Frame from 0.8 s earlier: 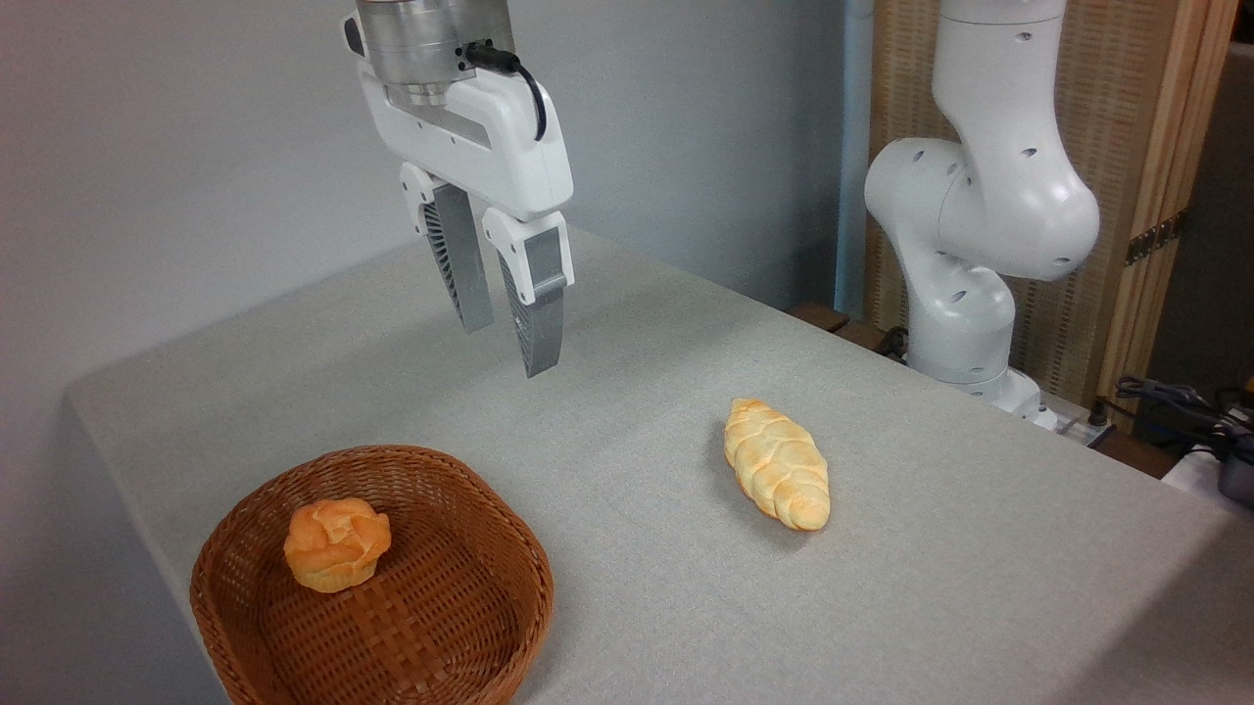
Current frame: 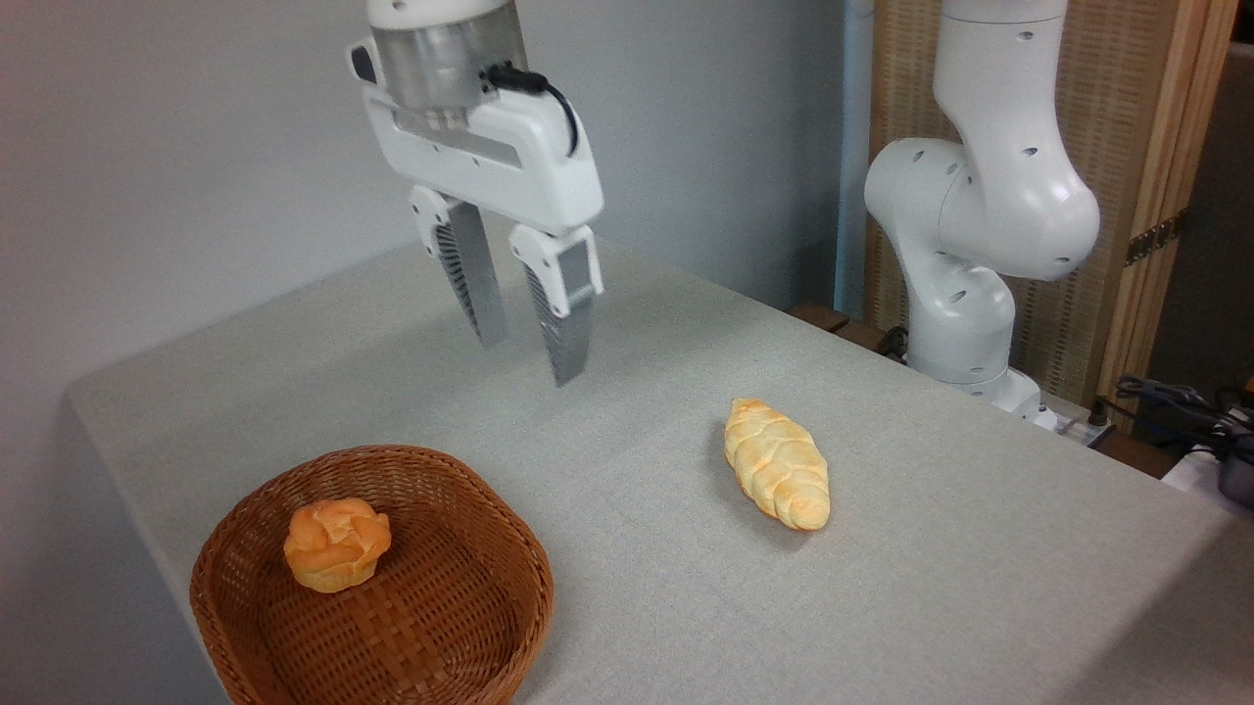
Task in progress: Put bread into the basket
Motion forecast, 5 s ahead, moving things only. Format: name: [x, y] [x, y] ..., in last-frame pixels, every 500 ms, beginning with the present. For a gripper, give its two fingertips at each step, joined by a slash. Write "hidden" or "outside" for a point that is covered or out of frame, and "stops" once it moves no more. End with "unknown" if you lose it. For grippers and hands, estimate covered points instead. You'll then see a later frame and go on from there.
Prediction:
long pale braided bread: [778, 464] [778, 464] [777, 464] [775, 463] [772, 462] [742, 455] [705, 446] [668, 437] [564, 462] [443, 496] [376, 531]
white gripper with gray fingers: [494, 343]/[570, 380] [573, 376]/[666, 389] [644, 409]/[749, 401] [681, 436]/[781, 429] [718, 463]/[813, 457] [699, 455]/[784, 454] [666, 439]/[740, 443] [634, 422]/[696, 433] [541, 444]/[590, 463] [433, 475]/[467, 504] [381, 469]/[413, 506]

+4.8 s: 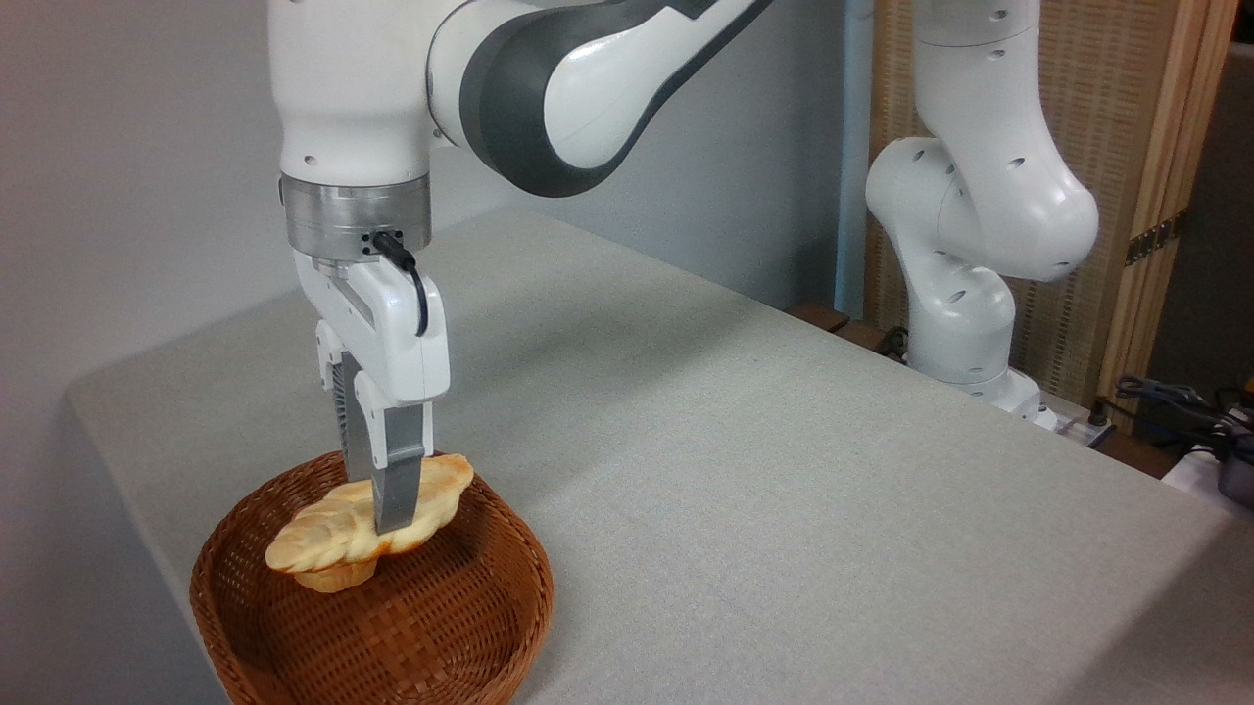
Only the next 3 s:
long pale braided bread: [370, 517] [385, 552] [399, 587] [413, 623] stops
white gripper with gray fingers: [368, 493]/[394, 529] [399, 433]/[442, 473] [430, 373]/[489, 416] [460, 313]/[537, 360] [474, 327]/[548, 370] stops

